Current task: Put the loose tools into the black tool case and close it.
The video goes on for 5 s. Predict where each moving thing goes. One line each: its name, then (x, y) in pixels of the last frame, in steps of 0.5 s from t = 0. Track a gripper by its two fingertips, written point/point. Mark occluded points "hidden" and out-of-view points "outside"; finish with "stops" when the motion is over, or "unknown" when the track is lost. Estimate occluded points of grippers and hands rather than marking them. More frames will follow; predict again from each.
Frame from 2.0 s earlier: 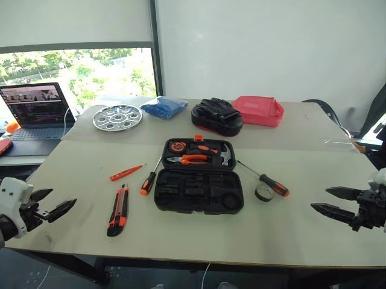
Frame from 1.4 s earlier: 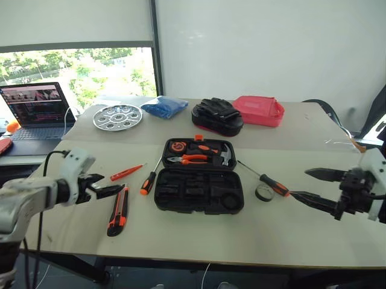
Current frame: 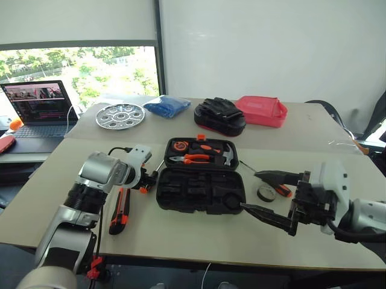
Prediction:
black and orange screwdriver: (151, 179) (150, 171) (156, 146) (189, 162) (189, 167) (190, 172) stops
left gripper: (151, 178)/(155, 183) (148, 172)/(153, 176) (151, 151)/(155, 155) (181, 159)/(181, 167) (182, 163)/(182, 169) (184, 166)/(183, 171) (188, 166)/(186, 171) (195, 171)/(193, 175) (199, 163)/(196, 168) (203, 147)/(198, 157) (179, 154)/(176, 179)
right gripper: (253, 174)/(240, 205) (253, 172)/(240, 202) (253, 169)/(240, 200) (252, 168)/(238, 196) (254, 169)/(239, 195) (256, 169)/(240, 195) (257, 171)/(241, 196) (257, 172)/(242, 197) (263, 173)/(246, 195) (271, 172)/(254, 193) (296, 171)/(279, 187)

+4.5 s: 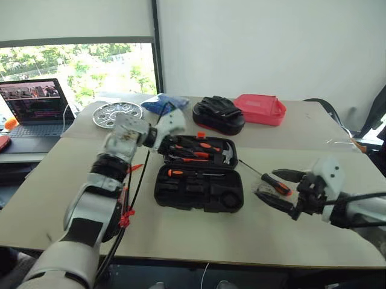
black and orange screwdriver: (270, 182) (270, 182) (270, 181) (268, 178) (264, 169) (256, 151) (219, 159) (209, 174) (209, 178) stops
left gripper: (203, 147)/(198, 157) (179, 154)/(176, 179) (177, 153)/(177, 184) (183, 149)/(184, 181) (178, 148)/(179, 180) (164, 149)/(165, 180) (152, 156)/(152, 186) (151, 160)/(151, 191) (153, 155)/(154, 185) (153, 154)/(155, 183) (152, 157)/(153, 186)
right gripper: (271, 172)/(254, 193) (296, 171)/(279, 187) (289, 176)/(279, 184) (278, 179)/(272, 186) (276, 173)/(270, 183) (271, 156)/(265, 165) (234, 158)/(231, 169) (223, 170)/(222, 178) (223, 173)/(222, 182) (219, 163)/(218, 181) (210, 173)/(209, 176)

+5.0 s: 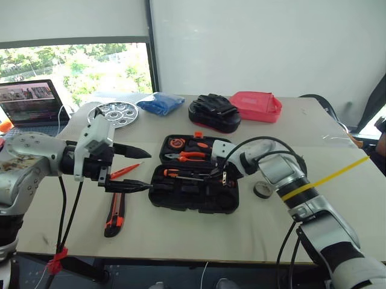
orange voltage tester pen: (126, 173) (126, 173) (126, 173) (126, 173) (126, 173) (126, 173) (126, 173) (130, 172) (130, 162) (177, 177) (182, 181)
left gripper: (152, 157)/(153, 186) (152, 157)/(153, 187) (137, 163)/(143, 189) (117, 169)/(129, 190) (114, 162)/(125, 182) (112, 154)/(120, 173) (125, 161)/(133, 179) (129, 169)/(133, 175) (131, 158)/(136, 164) (179, 172)/(178, 180) (183, 176)/(182, 183)
right gripper: (210, 173)/(209, 176) (207, 175)/(206, 178) (207, 163)/(206, 166) (208, 147)/(207, 153) (213, 153)/(209, 170) (218, 159)/(211, 187) (223, 159)/(212, 187) (227, 164)/(215, 194) (232, 175)/(222, 205) (233, 179)/(223, 208) (233, 184)/(222, 214)

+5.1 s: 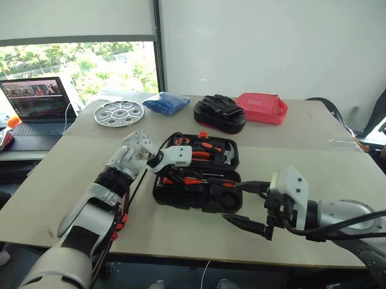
left gripper: (184, 177)/(183, 184) (183, 175)/(178, 186) (181, 173)/(173, 189) (178, 171)/(176, 185) (179, 177)/(178, 180) stops

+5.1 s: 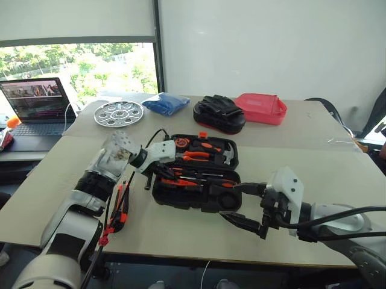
black and orange utility knife: (118, 211) (118, 211) (118, 211) (118, 211) (118, 211) (118, 211) (118, 211) (119, 203) (142, 185) (182, 183) (189, 193)
left gripper: (178, 177)/(177, 180) (179, 178)/(178, 181) (170, 179)/(170, 184) (116, 184)/(127, 201) (71, 212)/(89, 226) (98, 203)/(113, 215) (125, 195)/(137, 204) (125, 192)/(132, 196) (148, 177)/(151, 186) (187, 176)/(184, 187) (192, 188)/(190, 197)
right gripper: (233, 187)/(219, 213) (233, 187)/(219, 213) (232, 184)/(219, 211) (231, 172)/(221, 200) (220, 173)/(214, 202) (216, 178)/(208, 207) (212, 182)/(201, 212) (214, 184)/(204, 215) (218, 189)/(210, 221) (224, 191)/(214, 223) (228, 191)/(216, 221)

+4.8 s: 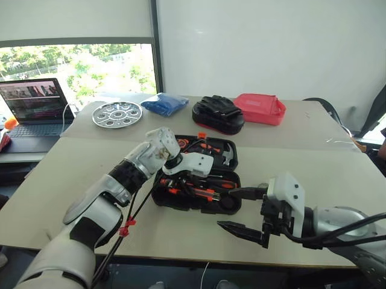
black and orange utility knife: (189, 192) (187, 194) (186, 199) (185, 199) (185, 199) (185, 199) (187, 199) stops
left gripper: (192, 188)/(191, 196) (191, 189)/(189, 198) (189, 194)/(187, 203) (192, 181)/(186, 190) (186, 188)/(184, 191) (185, 188)/(182, 193) (189, 195)/(188, 199) (189, 196)/(187, 200) (191, 189)/(189, 193) (192, 189)/(190, 193) (203, 190)/(201, 195)

